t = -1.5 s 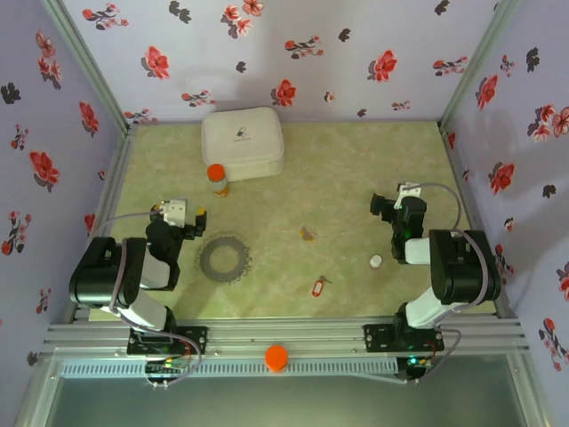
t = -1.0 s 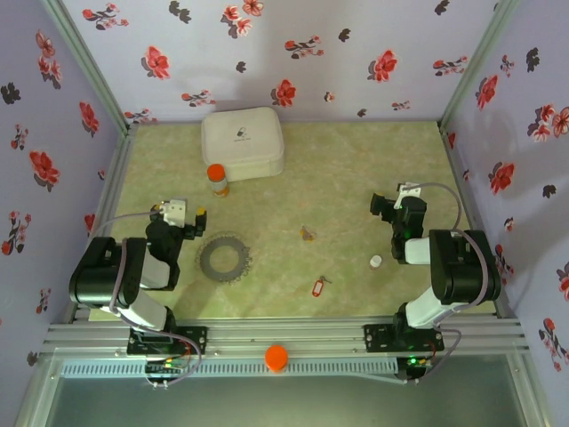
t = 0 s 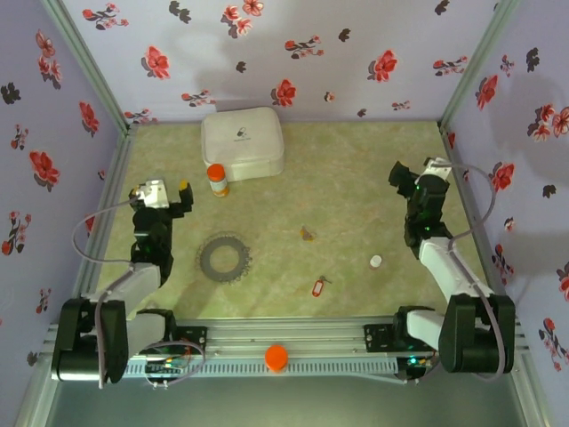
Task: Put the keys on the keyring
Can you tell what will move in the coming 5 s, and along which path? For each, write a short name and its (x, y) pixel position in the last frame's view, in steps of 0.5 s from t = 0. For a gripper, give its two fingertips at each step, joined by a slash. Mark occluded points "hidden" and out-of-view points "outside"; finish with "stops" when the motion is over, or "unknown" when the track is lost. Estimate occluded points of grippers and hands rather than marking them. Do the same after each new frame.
metal ring plate with keyrings: (224, 258) (224, 258) (224, 258) (224, 258) (233, 262) (243, 265) (251, 268) (254, 269) (255, 269) (255, 269) (255, 263)
robot's left gripper: (147, 185)/(181, 181) (175, 202)/(206, 195) (175, 222)/(203, 210) (187, 243)/(215, 231) (206, 249)/(230, 239) (226, 258)/(248, 248) (222, 252)/(248, 249) (246, 285)/(262, 289) (256, 289)/(265, 292) (260, 289)/(264, 290) (261, 288)/(262, 288)
robot's right gripper: (404, 165)/(432, 176) (326, 182)/(350, 183) (288, 207)/(310, 205) (289, 204)/(311, 204) (288, 200)/(311, 200) (287, 201)/(309, 202) (287, 207)/(308, 206) (293, 213)/(315, 213) stops

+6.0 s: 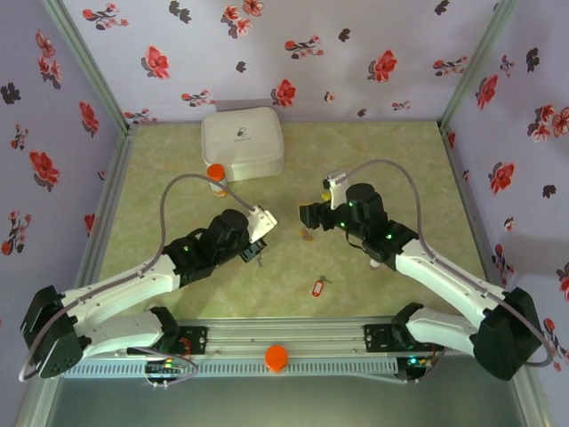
metal ring plate with keyrings: (255, 242) (269, 242) (283, 242) (281, 245) (279, 247) (280, 244) (280, 247) (281, 250) (282, 249) (285, 241) (286, 238)
robot's left gripper: (263, 225)/(264, 226) (267, 223)/(267, 223) (279, 230)/(279, 230) (280, 232)/(280, 232) (280, 232)/(280, 233) (272, 223)/(276, 237) (271, 229)/(273, 240) (276, 236)/(276, 237) (280, 232)/(280, 233) (282, 226)/(282, 227) (280, 227)/(280, 227)
robot's right gripper: (302, 205)/(322, 196) (294, 229)/(302, 215) (285, 236)/(289, 223) (282, 238)/(284, 228) (282, 234)/(282, 233) (282, 230)/(282, 229) (280, 234)/(281, 234) (279, 237)/(279, 236) (285, 229)/(289, 215) (299, 224)/(303, 213) (291, 231)/(295, 221)

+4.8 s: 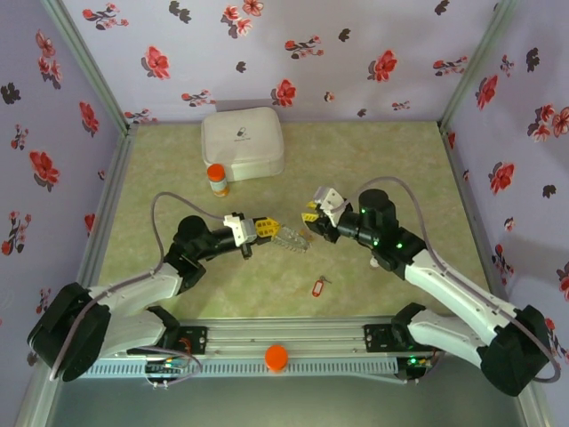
metal ring plate with keyrings: (287, 237) (285, 240) (284, 244) (284, 248) (284, 251) (283, 253) (281, 253) (281, 248) (281, 240) (282, 232) (280, 225)
robot's left gripper: (280, 226)/(281, 227) (279, 228)/(280, 229) (279, 231)/(279, 232) (280, 232)/(280, 233) (275, 226)/(278, 238) (273, 234)/(275, 242) (274, 242)/(274, 242) (273, 235)/(273, 236) (271, 233)/(271, 234) (268, 222)/(268, 223) (268, 218)/(268, 218)
robot's right gripper: (303, 215)/(308, 206) (286, 235)/(288, 226) (284, 232)/(285, 226) (284, 233)/(284, 232) (284, 238)/(284, 237) (281, 241)/(281, 240) (279, 243)/(281, 233) (290, 256)/(299, 237) (287, 243)/(288, 240) (285, 235)/(285, 234) (284, 231)/(285, 230)

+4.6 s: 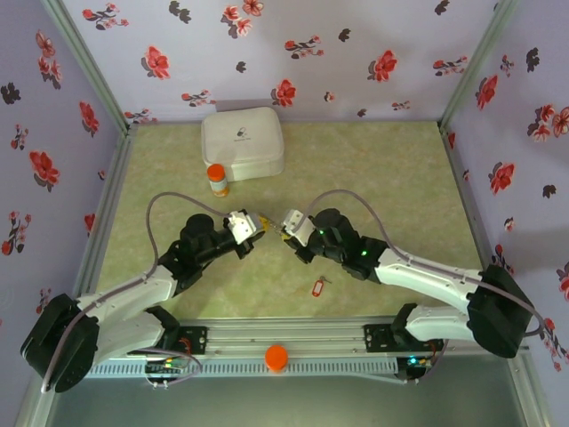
metal ring plate with keyrings: (282, 230) (280, 224) (280, 222) (279, 222) (286, 230) (289, 231) (284, 233) (277, 240) (273, 243) (277, 244) (278, 242)
robot's left gripper: (267, 222)/(268, 222) (268, 217)/(268, 218) (271, 212)/(271, 213) (275, 204)/(275, 204) (282, 212)/(282, 213) (283, 215)/(283, 216) (283, 215)/(283, 217) (275, 212)/(278, 224) (271, 222)/(273, 230) (274, 229)/(274, 229) (276, 225)/(277, 226)
robot's right gripper: (285, 234)/(285, 233) (284, 231)/(285, 230) (282, 229)/(283, 228) (293, 226)/(298, 211) (292, 220)/(294, 211) (288, 221)/(289, 211) (285, 217)/(285, 216) (280, 226)/(280, 225) (279, 231)/(279, 230) (278, 231)/(278, 230) (290, 235)/(293, 224)

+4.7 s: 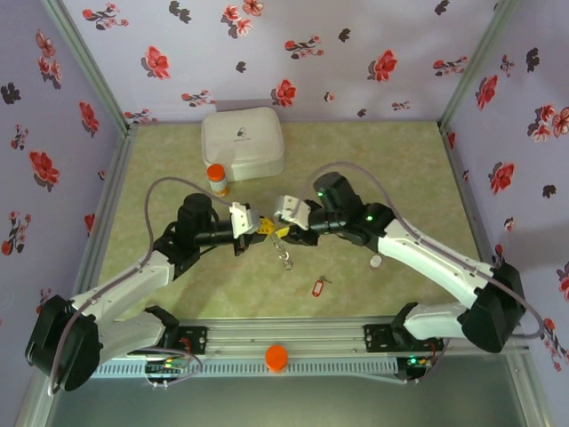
metal ring plate with keyrings: (279, 245) (277, 241) (276, 238) (279, 241) (279, 243) (278, 234) (275, 233) (272, 233) (269, 232) stops
robot's left gripper: (275, 227)/(275, 228) (277, 223)/(277, 223) (278, 223)/(278, 224) (277, 223)/(277, 226) (277, 227)/(277, 227) (273, 220)/(273, 220) (265, 214)/(266, 214) stops
robot's right gripper: (280, 232)/(281, 222) (286, 230)/(288, 221) (281, 228)/(282, 222) (279, 225)/(279, 224) (279, 229)/(280, 225) (315, 213)/(326, 209) (315, 259)/(326, 260) (318, 280)/(327, 280) (318, 279)/(324, 279) stops

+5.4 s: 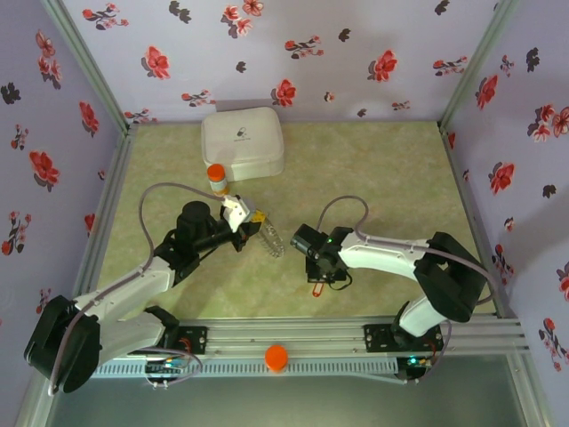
metal ring plate with keyrings: (269, 233) (269, 231) (272, 237) (282, 251) (282, 247) (284, 247) (286, 246) stops
key with red tag: (320, 286) (320, 286) (312, 242) (290, 242) (285, 240) (286, 238) (287, 237) (291, 236) (294, 235) stops
robot's left gripper: (265, 216)/(265, 217) (266, 217)/(266, 217) (272, 225)/(272, 226) (282, 237)/(282, 238) (283, 236)/(283, 237) (283, 233)/(283, 233) (282, 231)/(282, 232) (286, 230)/(286, 230) (290, 228)/(290, 229) stops
robot's right gripper: (319, 277)/(323, 277) (321, 275)/(322, 275) (312, 233)/(313, 233) (292, 235)/(292, 234) (289, 232)/(289, 232) (291, 230)/(291, 229) (290, 230)/(290, 229) (299, 222)/(307, 214) (301, 236)/(307, 223) (297, 237)/(299, 230) (296, 237)/(296, 237)

